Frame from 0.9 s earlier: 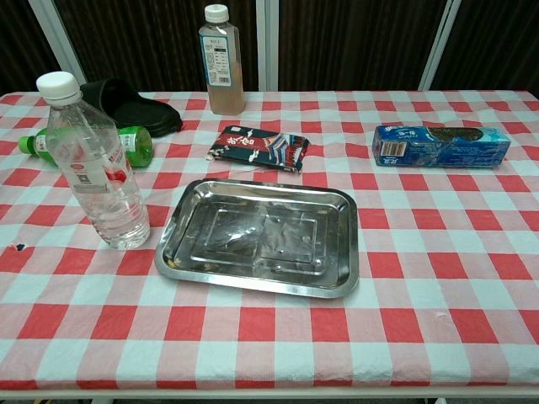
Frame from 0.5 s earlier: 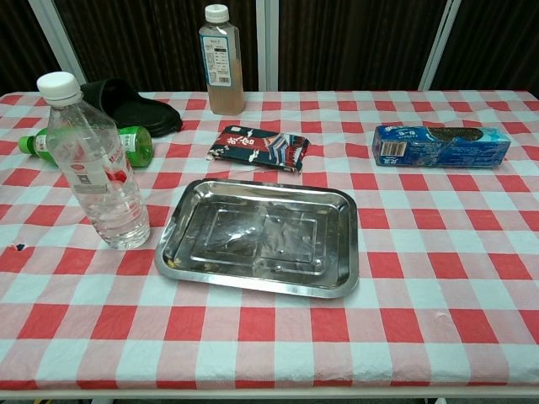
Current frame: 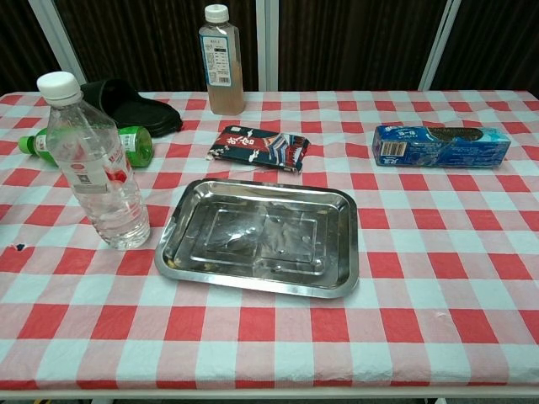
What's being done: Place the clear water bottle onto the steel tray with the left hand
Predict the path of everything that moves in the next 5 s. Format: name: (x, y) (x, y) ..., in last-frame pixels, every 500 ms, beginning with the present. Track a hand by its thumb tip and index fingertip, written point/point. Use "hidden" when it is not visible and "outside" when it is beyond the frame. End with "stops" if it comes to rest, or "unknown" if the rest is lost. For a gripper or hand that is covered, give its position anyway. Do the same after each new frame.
clear water bottle: (94, 167) (94, 167) (106, 164) (96, 165) (101, 134) (118, 36) (122, 31) (94, 81) (96, 53) (105, 32) (132, 51)
left robot hand: outside (49, 220)/(46, 120) (131, 196)/(112, 118) (104, 194)/(92, 129) (109, 144)/(100, 95) (125, 29)/(114, 1) (131, 26)/(119, 9) (104, 89)/(95, 42) (108, 62)/(98, 18) (116, 40)/(105, 3) (141, 55)/(130, 18)

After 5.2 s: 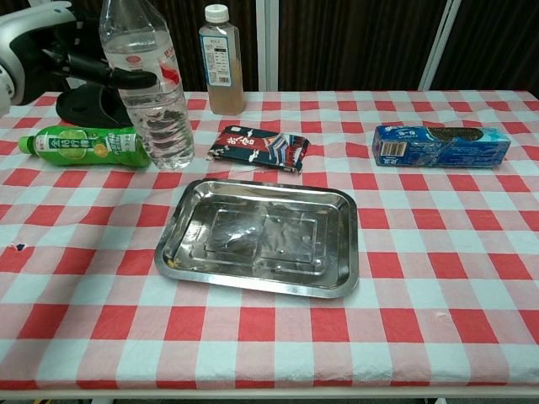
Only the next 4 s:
clear water bottle: (147, 75) (185, 105) (197, 129) (201, 146) (218, 165) (240, 171) (230, 173) stops
left robot hand: (157, 80)/(147, 35) (197, 112)/(185, 71) (209, 138)/(197, 96) (213, 157)/(201, 113) (222, 179)/(211, 122) (235, 175)/(226, 95) (248, 139)/(234, 49) outside outside

